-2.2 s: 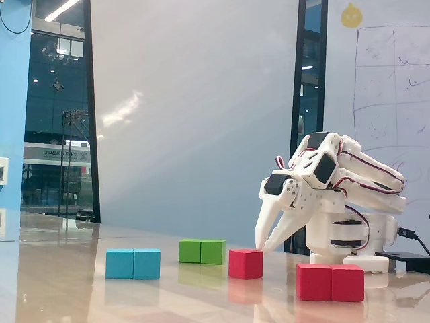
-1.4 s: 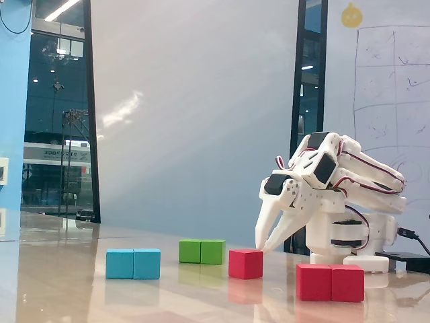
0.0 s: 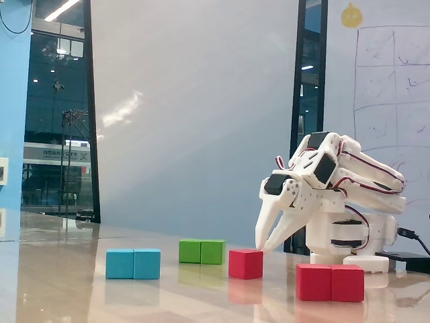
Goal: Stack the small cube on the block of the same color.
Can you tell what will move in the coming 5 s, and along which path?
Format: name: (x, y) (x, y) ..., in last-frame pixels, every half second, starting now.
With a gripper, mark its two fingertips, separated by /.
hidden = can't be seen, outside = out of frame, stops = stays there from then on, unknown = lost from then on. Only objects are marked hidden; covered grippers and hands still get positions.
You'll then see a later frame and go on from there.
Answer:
gripper: (263, 252)/(263, 252) (263, 252)/(263, 252) (242, 191)/(242, 191) (224, 157)/(224, 157) (223, 194)/(223, 194) (256, 220)/(248, 222) (258, 242)/(244, 245) (255, 242)/(240, 246) (255, 255)/(240, 258) (254, 263)/(238, 266) (252, 265)/(240, 267)

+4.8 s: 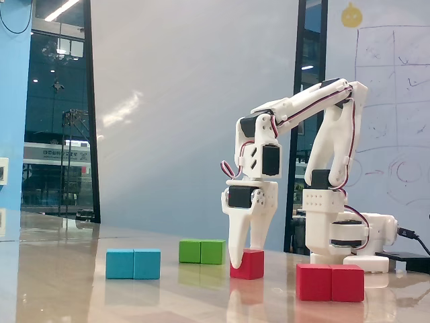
small red cube: (247, 264) (247, 264) (244, 260) (251, 223) (291, 175) (309, 193) (327, 212) (329, 234) (328, 245) (329, 250) (329, 251)
gripper: (253, 265)/(238, 267) (252, 265)/(240, 267) (250, 262)/(237, 263) (255, 228)/(246, 222) (288, 183)/(289, 172) (339, 188)/(346, 178) (340, 211)/(348, 202) (326, 241)/(331, 236) (326, 252)/(330, 248) stops

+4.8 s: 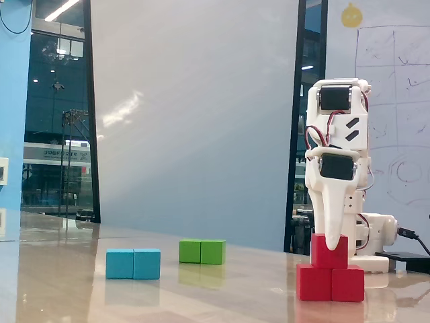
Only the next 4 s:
gripper: (325, 254)/(331, 249) (322, 244)/(327, 236) (279, 193)/(273, 178) (237, 209)/(233, 205) (242, 224)/(242, 223) (250, 242)/(249, 242) (262, 252)/(261, 252) stops

